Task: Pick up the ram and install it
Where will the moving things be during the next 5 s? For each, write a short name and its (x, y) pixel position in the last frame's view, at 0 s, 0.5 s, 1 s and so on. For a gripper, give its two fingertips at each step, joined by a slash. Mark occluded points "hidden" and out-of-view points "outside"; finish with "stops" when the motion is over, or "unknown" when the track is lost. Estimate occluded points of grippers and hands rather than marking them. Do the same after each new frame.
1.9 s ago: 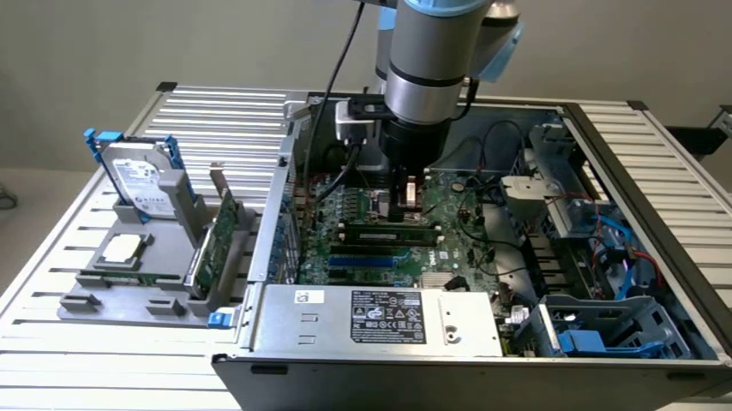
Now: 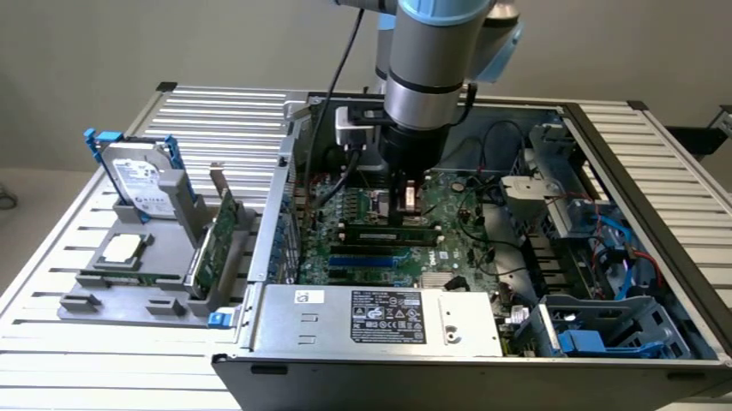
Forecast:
gripper: (394, 220)/(394, 220) (393, 224)/(393, 224) (393, 224)/(393, 224) (389, 223)/(389, 223) (384, 222)/(384, 222) (380, 222)/(380, 222) (378, 224)/(378, 224) (377, 226)/(377, 226) (378, 223)/(378, 223) (385, 222)/(385, 222) (399, 225)/(399, 225)

